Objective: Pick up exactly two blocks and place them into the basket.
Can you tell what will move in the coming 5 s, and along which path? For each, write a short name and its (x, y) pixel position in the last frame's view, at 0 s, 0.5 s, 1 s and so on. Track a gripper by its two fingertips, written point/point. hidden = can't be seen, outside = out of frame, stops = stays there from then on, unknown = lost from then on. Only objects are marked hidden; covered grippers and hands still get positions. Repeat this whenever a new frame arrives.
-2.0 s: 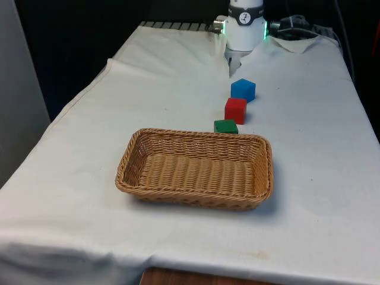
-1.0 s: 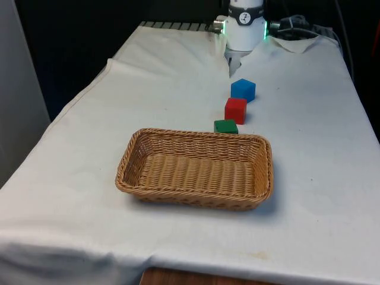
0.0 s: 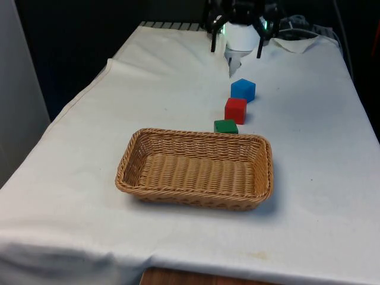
green block: (226, 132) (226, 132) (226, 132) (226, 132) (226, 132) (226, 132) (227, 132) (233, 119) (241, 107) (242, 120) (229, 137)
black two-finger gripper: (213, 52)/(258, 58) (208, 73)/(251, 78) (202, 95)/(245, 99) (205, 118)/(245, 121) (206, 131)/(246, 134) (210, 134)/(243, 136) (214, 134)/(239, 136) (220, 125)/(246, 127) (227, 113)/(254, 115) (228, 125)/(256, 127) (214, 142)/(243, 145)

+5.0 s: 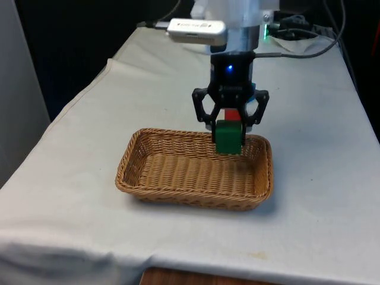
green block: (229, 137) (220, 154) (216, 162) (218, 154) (222, 143) (224, 144) (223, 161) (224, 166) stops
black two-finger gripper: (214, 142)/(243, 145) (205, 160)/(235, 162) (201, 168)/(230, 170) (203, 160)/(233, 163) (207, 149)/(238, 151) (209, 150)/(239, 152) (207, 167)/(241, 169) (205, 167)/(247, 169) (206, 154)/(251, 155) (206, 140)/(255, 141) (207, 120)/(255, 119)

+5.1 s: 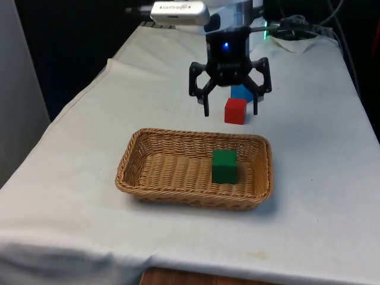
black two-finger gripper: (207, 116)/(255, 115) (206, 100)/(254, 98) (206, 85)/(252, 82) (207, 75)/(251, 72) (215, 80)/(257, 78) (218, 87)/(257, 87) (216, 95)/(252, 95) (213, 102)/(248, 101) (212, 102)/(247, 102) (217, 100)/(253, 103) (222, 106)/(253, 108)

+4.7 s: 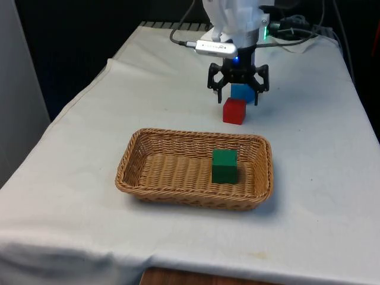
red block: (235, 111) (235, 111) (237, 110) (239, 94) (242, 77) (239, 65) (229, 54) (218, 56) (205, 74) (194, 95) (193, 122)
black two-finger gripper: (220, 103)/(256, 105) (225, 108)/(250, 110) (226, 106)/(249, 108) (228, 91)/(252, 92) (231, 75)/(255, 75) (227, 62)/(253, 62) (216, 52)/(244, 52) (204, 52)/(234, 53) (190, 71)/(221, 72) (180, 92)/(211, 94) (180, 119)/(209, 122)

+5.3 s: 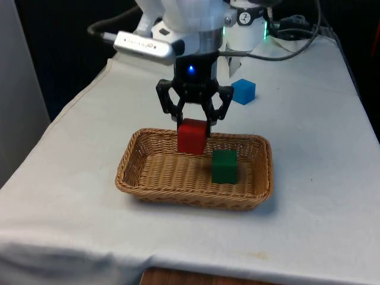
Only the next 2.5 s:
red block: (192, 137) (190, 153) (182, 159) stops
black two-finger gripper: (179, 134)/(208, 137) (176, 148)/(206, 153) (161, 147)/(205, 154) (159, 138)/(205, 144) (168, 110)/(214, 115) (185, 94)/(232, 96)

